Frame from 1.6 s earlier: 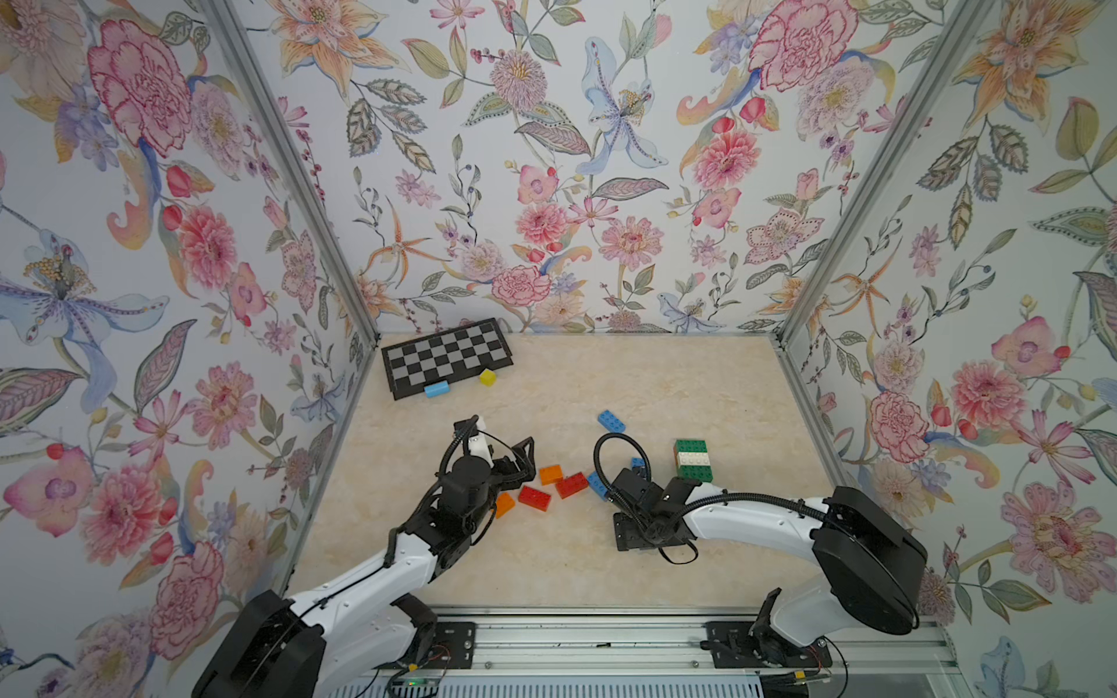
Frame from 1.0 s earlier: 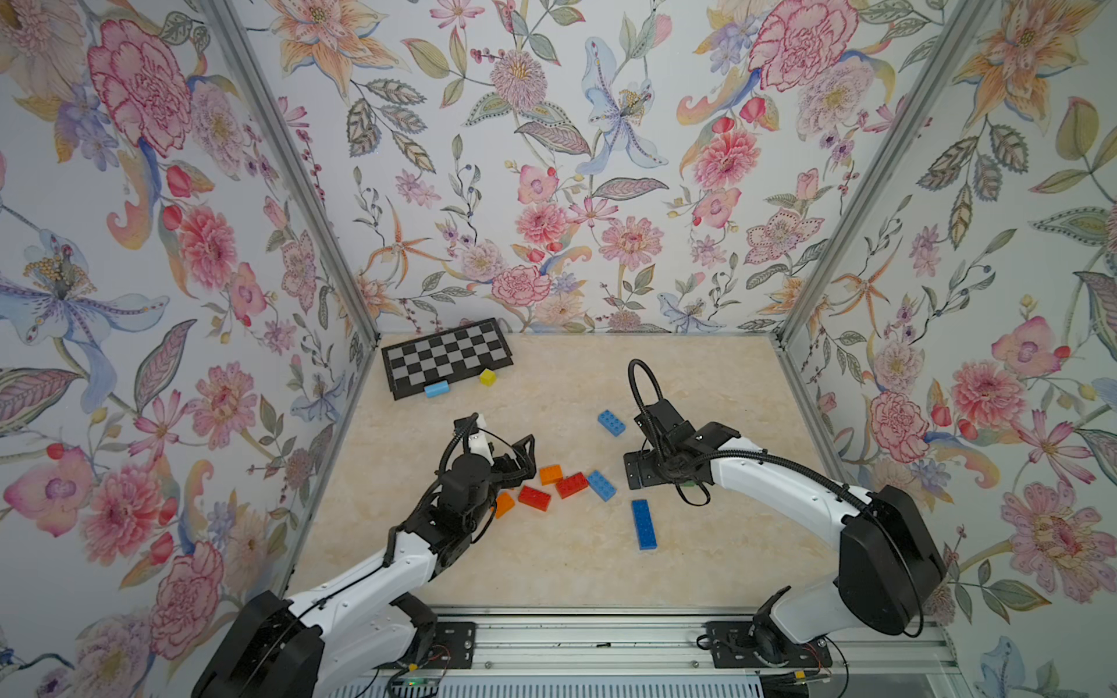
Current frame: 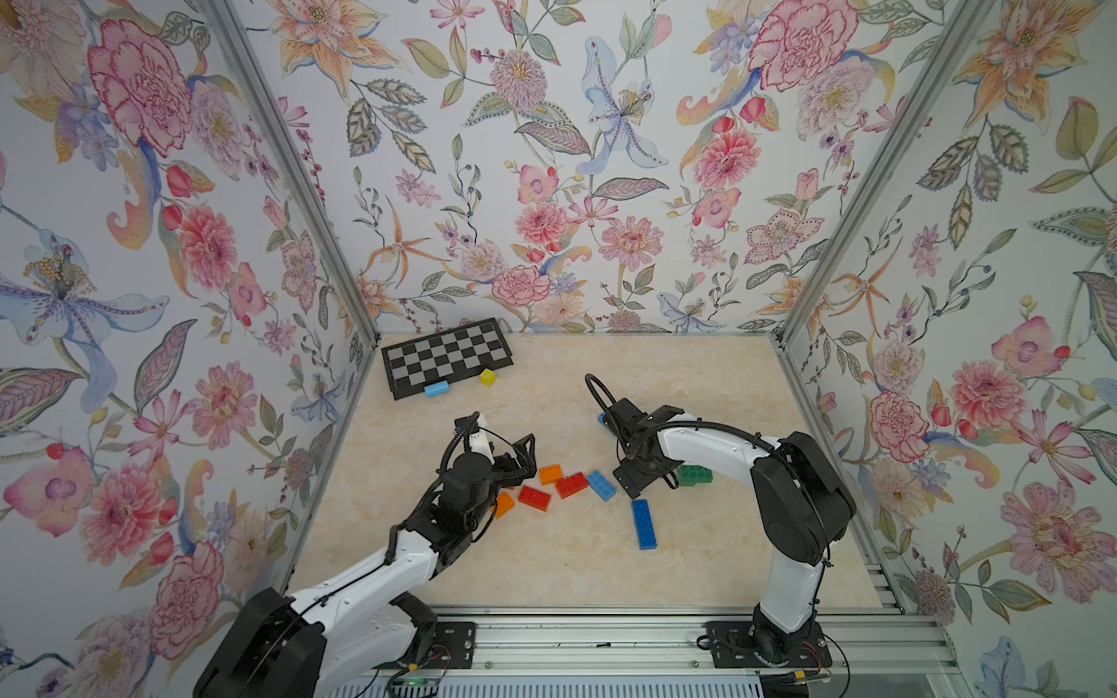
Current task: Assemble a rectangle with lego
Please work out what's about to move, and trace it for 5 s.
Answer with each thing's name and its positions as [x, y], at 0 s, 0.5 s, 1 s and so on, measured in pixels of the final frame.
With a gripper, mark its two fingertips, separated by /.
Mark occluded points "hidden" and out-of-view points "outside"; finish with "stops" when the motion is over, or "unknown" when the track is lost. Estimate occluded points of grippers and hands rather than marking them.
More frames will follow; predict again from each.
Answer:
robot's right gripper: [633, 487]/[667, 462] [630, 459]/[665, 442] [623, 459]/[657, 445] [624, 467]/[656, 454] [625, 464]/[654, 454] [627, 463]/[651, 454] [627, 462]/[652, 455] [632, 481]/[661, 477] [638, 519]/[668, 516] stops

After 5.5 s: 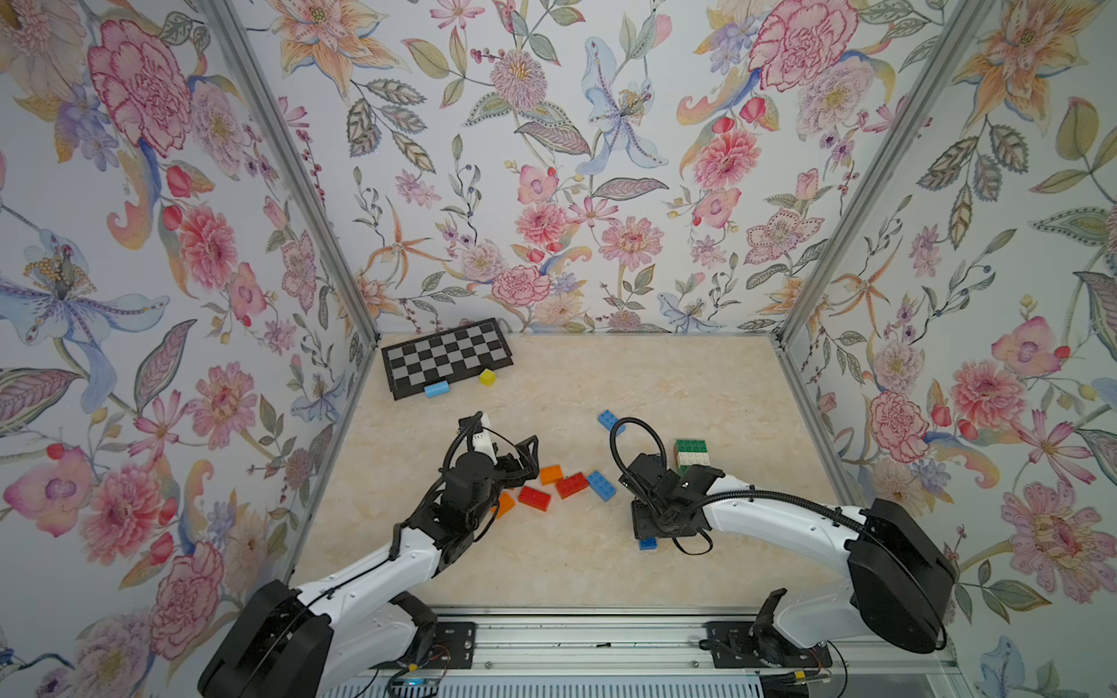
robot's right gripper: [639, 525]/[670, 524] [638, 524]/[668, 523] [638, 525]/[668, 523] [638, 527]/[669, 525] [625, 520]/[670, 517] [599, 473]/[621, 470] [580, 506]/[589, 503] [606, 491]/[615, 490] [599, 472]/[635, 467] [592, 475]/[629, 467] [599, 471]/[625, 466]

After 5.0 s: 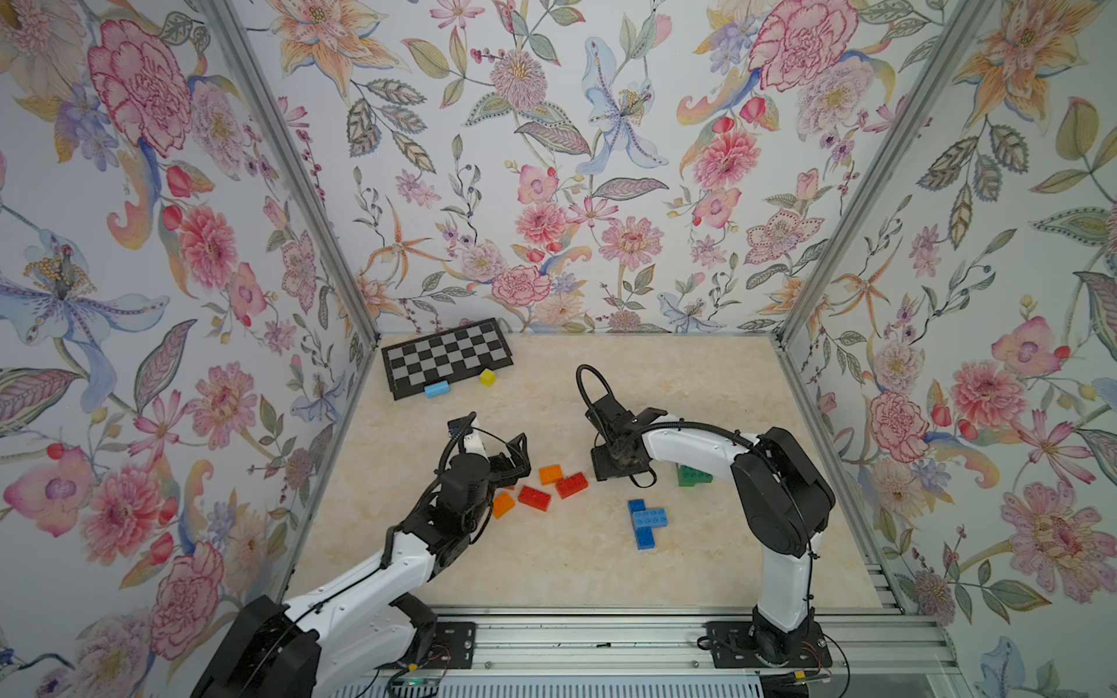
robot's right gripper: [599, 471]/[625, 466] [603, 470]/[629, 465] [630, 496]/[656, 492] [630, 499]/[657, 494] [631, 503]/[658, 498] [631, 505]/[658, 501] [631, 504]/[658, 501] [635, 504]/[662, 501] stops

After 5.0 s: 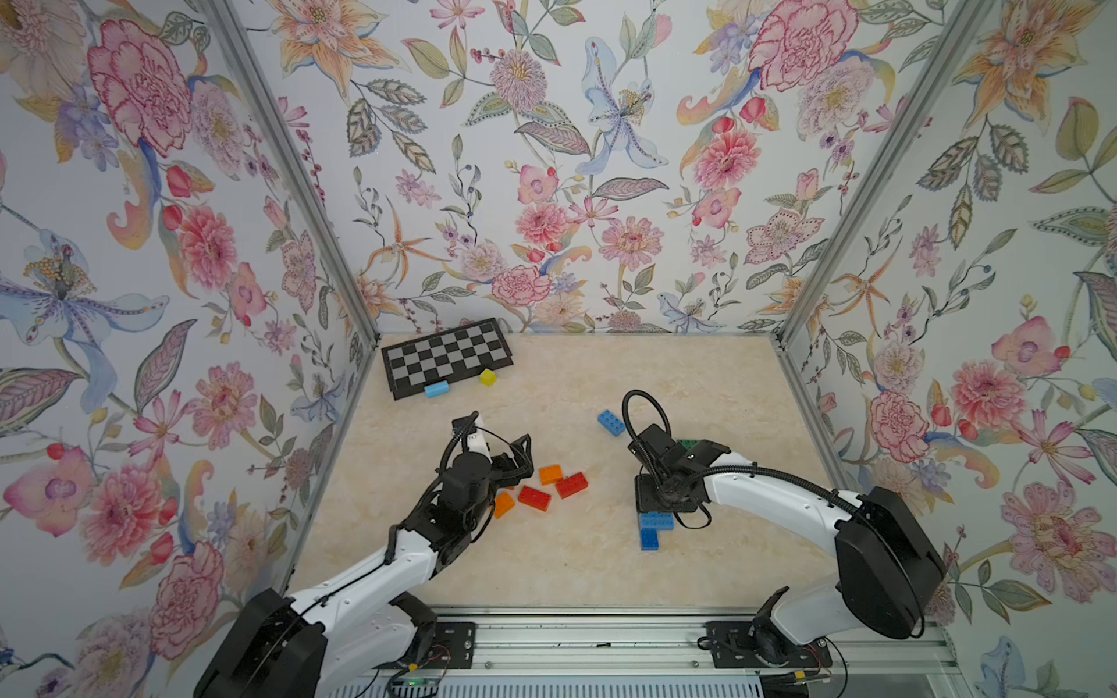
robot's right gripper: [640, 502]/[669, 502] [641, 504]/[669, 504] [640, 505]/[669, 505] [640, 508]/[669, 507] [629, 504]/[674, 501] [600, 448]/[632, 446] [587, 449]/[607, 448] [594, 430]/[617, 431] [595, 419]/[628, 422] stops

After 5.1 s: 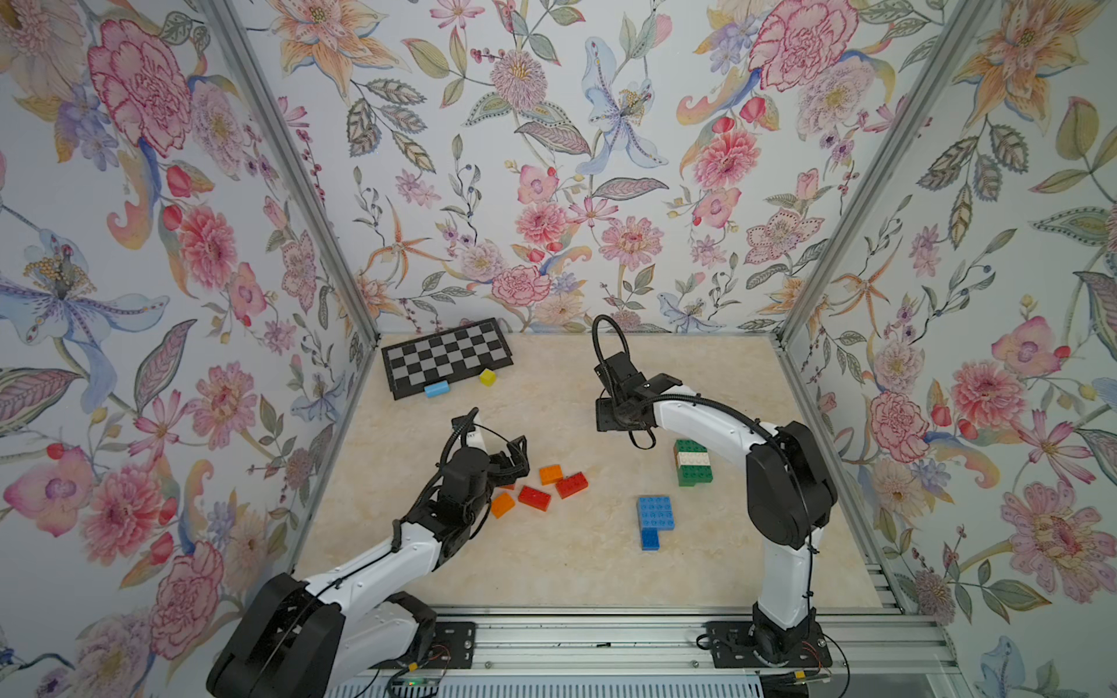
robot's right gripper: [601, 419]/[628, 418] [634, 479]/[665, 479] [655, 536]/[687, 535] [655, 541]/[686, 539] [647, 540]/[677, 538] [643, 537]/[674, 535] stops

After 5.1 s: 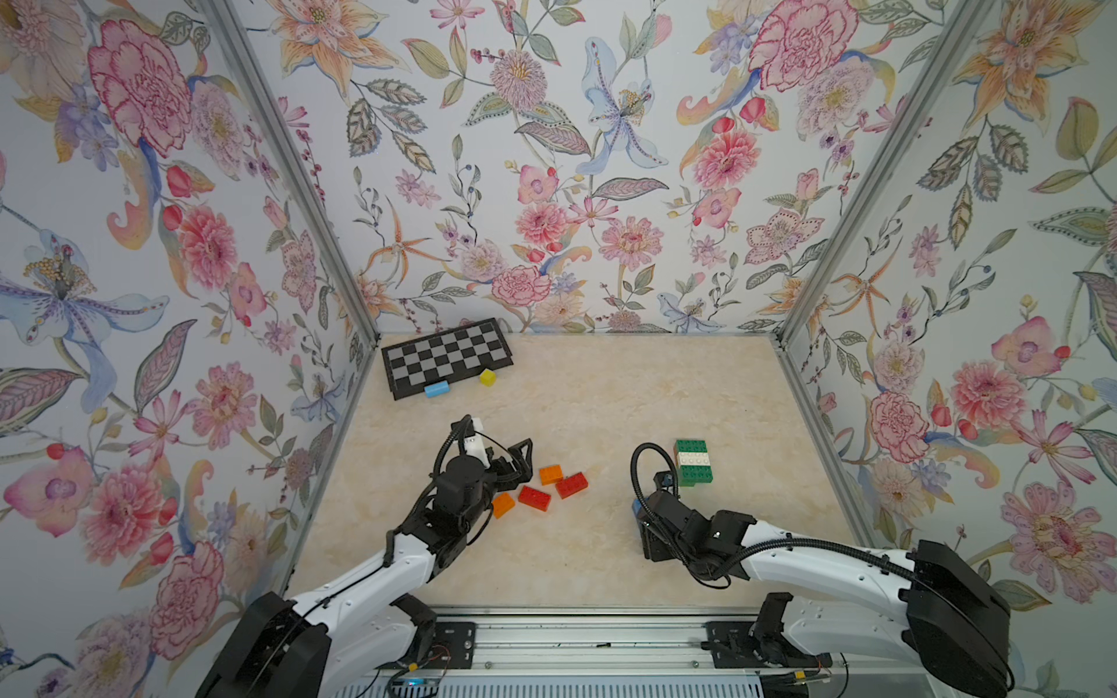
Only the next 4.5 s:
robot's left gripper: [494, 450]/[531, 442] [494, 450]/[531, 443] [495, 449]/[531, 441] [495, 449]/[531, 441] [495, 449]/[531, 441] [494, 448]/[531, 441] [493, 449]/[530, 442] [480, 462]/[519, 455] [490, 479]/[519, 484] [488, 496]/[517, 504]
robot's right gripper: [643, 534]/[672, 530] [646, 534]/[675, 529] [648, 536]/[677, 529] [645, 534]/[673, 527] [638, 527]/[666, 522] [630, 516]/[658, 514] [624, 519]/[669, 517] [621, 502]/[669, 500] [627, 491]/[675, 491] [635, 488]/[684, 490]

